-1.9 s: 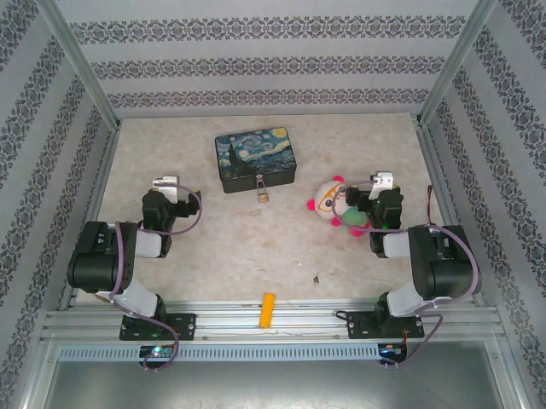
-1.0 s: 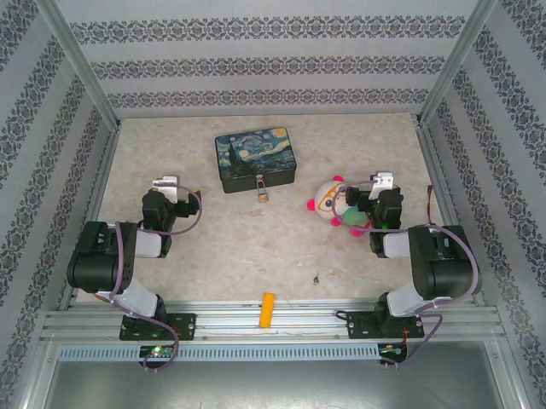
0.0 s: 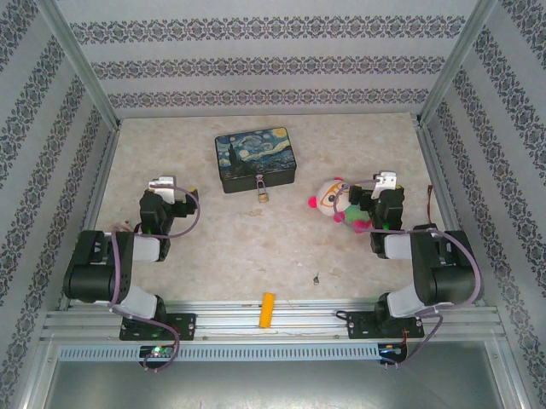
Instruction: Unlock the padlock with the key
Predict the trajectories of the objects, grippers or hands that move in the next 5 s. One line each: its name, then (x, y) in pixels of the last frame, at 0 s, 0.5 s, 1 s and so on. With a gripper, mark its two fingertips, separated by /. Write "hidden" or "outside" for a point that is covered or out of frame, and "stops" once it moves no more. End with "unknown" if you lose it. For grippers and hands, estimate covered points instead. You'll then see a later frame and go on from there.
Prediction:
Starry Night tin box: (255, 159) (255, 159) (255, 159) (255, 159) (255, 159) (255, 159) (255, 159) (248, 163) (243, 186) (241, 196) (239, 201)
brass padlock: (263, 194) (263, 194) (263, 194) (263, 194) (263, 194) (263, 194) (263, 194) (262, 197) (261, 215) (259, 227) (257, 237)
robot's left gripper: (162, 188)/(191, 189) (145, 185)/(176, 182) (136, 186)/(165, 176) (166, 183)/(188, 171) (192, 172)/(214, 160) (203, 172)/(222, 162) (215, 175)/(231, 169) (217, 178)/(224, 175) (212, 203)/(218, 201) (211, 233)/(217, 231) (207, 224)/(217, 220)
robot's right gripper: (358, 183)/(388, 185) (370, 176)/(401, 183) (360, 184)/(392, 192) (318, 193)/(346, 195) (292, 157)/(316, 160) (292, 154)/(307, 158) (285, 157)/(296, 161) (281, 159)/(288, 161) (275, 179)/(283, 180) (278, 209)/(286, 210) (271, 195)/(281, 196)

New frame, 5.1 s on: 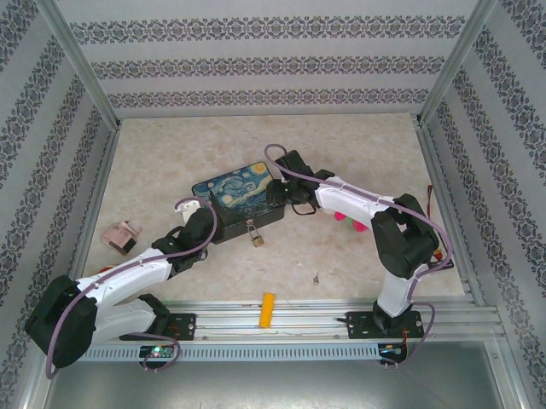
robot's left gripper: (206, 223)/(218, 219) (204, 221)/(216, 217) (206, 209)/(215, 206) (195, 210)/(217, 201) (187, 209)/(213, 198) (189, 213)/(215, 202) (189, 214)/(216, 203) stops
robot's right gripper: (270, 195)/(282, 196) (276, 199)/(295, 199) (312, 239)/(327, 240) (323, 279)/(331, 280) (310, 278)/(317, 278) (310, 281)/(318, 281) (312, 281)/(318, 281) (317, 279)/(324, 279) stops

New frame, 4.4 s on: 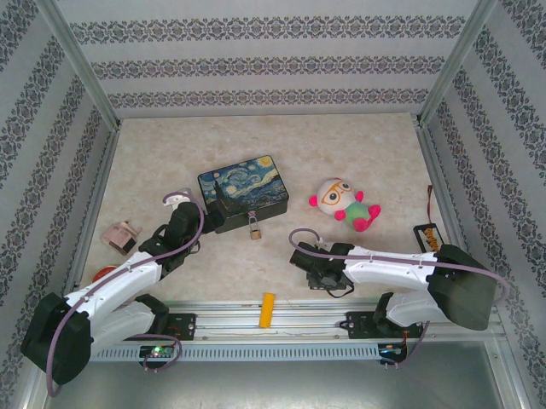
small metal key: hidden hidden hidden hidden hidden (299, 228) (291, 217) (281, 205) (272, 210) (264, 212) (261, 215)
robot's left gripper: (192, 216)/(219, 205) (192, 216)/(219, 205) (193, 217)/(219, 206) (193, 217)/(219, 206) (191, 214)/(217, 203) (193, 204)/(220, 203) (219, 198)/(240, 210) (237, 200)/(254, 222) (246, 206)/(256, 233) (255, 214)/(256, 236) (259, 214)/(258, 232)
robot's right gripper: (319, 280)/(325, 280) (316, 280)/(325, 281) (314, 277)/(324, 278) (318, 280)/(321, 280) (318, 276)/(318, 276) (302, 239)/(302, 239) (293, 212)/(293, 212) (281, 200)/(281, 200) (267, 203)/(267, 203) (256, 206)/(256, 206) (253, 213)/(253, 212)

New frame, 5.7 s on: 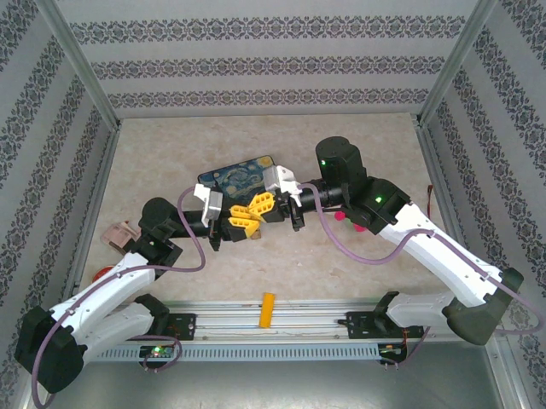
small metal key: (258, 216) (257, 215) (255, 215) (254, 222) (254, 228) (255, 229) (258, 224) (262, 210) (261, 196) (258, 191) (258, 190)
robot's left gripper: (260, 219)/(259, 224) (257, 217)/(257, 217) (252, 214)/(252, 214) (251, 225)/(251, 225) (251, 231)/(251, 231) (252, 233)/(252, 233) (251, 229)/(252, 235) (241, 201)/(254, 219) (248, 195)/(258, 203) (254, 192)/(258, 196) (254, 188)/(255, 189)
robot's right gripper: (250, 212)/(250, 212) (249, 210)/(248, 209) (258, 197)/(261, 187) (258, 225)/(262, 220) (252, 229)/(256, 224) (253, 229)/(255, 225) (255, 225)/(256, 225) (268, 213)/(268, 213) (263, 196)/(264, 195) stops

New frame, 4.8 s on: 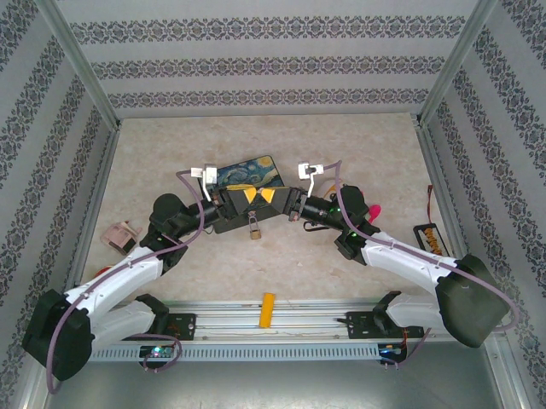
small metal key: (258, 190) (258, 190) (260, 194) (269, 213) (276, 226) (277, 228) (277, 227) (277, 226) (285, 220) (298, 231) (301, 236)
robot's left gripper: (254, 188)/(255, 190) (255, 189)/(255, 190) (256, 194)/(257, 194) (264, 210)/(264, 211) (275, 228)/(275, 228) (275, 228)/(275, 228) (273, 228)/(273, 228) (272, 226)/(273, 228) (244, 195)/(266, 215) (229, 220)/(258, 221) (230, 237)/(257, 234)
robot's right gripper: (263, 192)/(263, 192) (263, 191)/(263, 191) (263, 193)/(264, 193) (284, 211)/(288, 207) (286, 229)/(288, 224) (278, 235)/(279, 231) (275, 233)/(276, 231) (277, 231)/(277, 231) (287, 222)/(287, 222) (299, 232)/(299, 232) (303, 239)/(303, 239)

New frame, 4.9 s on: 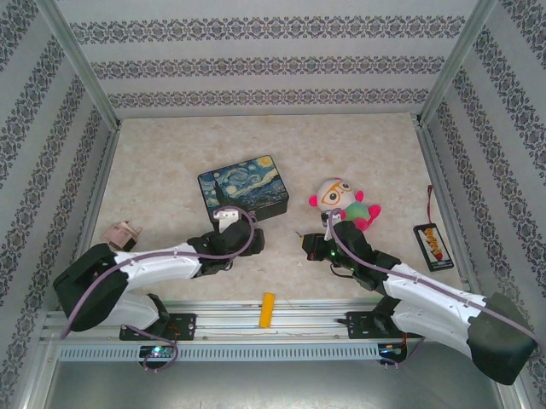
small metal key: (300, 236) (304, 234) (305, 234) (305, 234) (305, 235) (297, 241) (282, 247) (277, 242) (279, 240) stops
robot's left gripper: (228, 238)/(257, 235) (239, 231)/(262, 228) (244, 227)/(261, 224) (246, 228)/(260, 226) (247, 228)/(257, 226) (248, 228)/(257, 226) (251, 228)/(259, 225) (266, 227)/(273, 223) (269, 226)/(276, 222) stops
robot's right gripper: (302, 239)/(303, 239) (305, 237)/(306, 237) (307, 237)/(307, 237) (308, 238)/(308, 238) (308, 238)/(308, 238) (305, 246)/(305, 246) (281, 249)/(282, 249) (279, 245)/(279, 245) (284, 243)/(284, 243) (282, 240)/(282, 240) (281, 239)/(281, 239)

